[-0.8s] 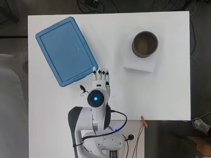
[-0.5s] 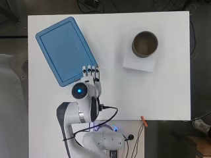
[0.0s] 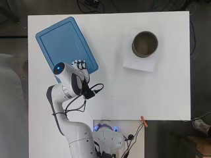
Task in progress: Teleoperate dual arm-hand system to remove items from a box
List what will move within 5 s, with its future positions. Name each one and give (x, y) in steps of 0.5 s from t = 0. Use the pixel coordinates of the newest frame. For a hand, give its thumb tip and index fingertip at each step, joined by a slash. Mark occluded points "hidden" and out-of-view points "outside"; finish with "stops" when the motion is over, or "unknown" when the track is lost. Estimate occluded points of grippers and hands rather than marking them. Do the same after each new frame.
blue plastic lid: (67, 52) (67, 52) (67, 52) (66, 52) (52, 30) (71, 15) (76, 13) stops
five-fingered robot hand: (69, 73)/(73, 62) (81, 82)/(88, 69) (75, 75)/(77, 67) (71, 73)/(73, 66) (64, 61)/(68, 53) (62, 60)/(68, 45) (64, 58)/(72, 44) (68, 56)/(76, 45) (69, 56)/(75, 49) (69, 57)/(76, 53) (69, 57)/(76, 55)

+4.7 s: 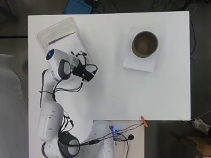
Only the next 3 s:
small red item: hidden hidden hidden (69, 59) hidden (127, 51) (142, 48)
five-fingered robot hand: (70, 56)/(77, 54) (69, 58)/(75, 55) (68, 59)/(74, 56) (67, 61)/(72, 57) (99, 54)/(106, 47) (126, 53)/(134, 43) (141, 50)/(148, 41)

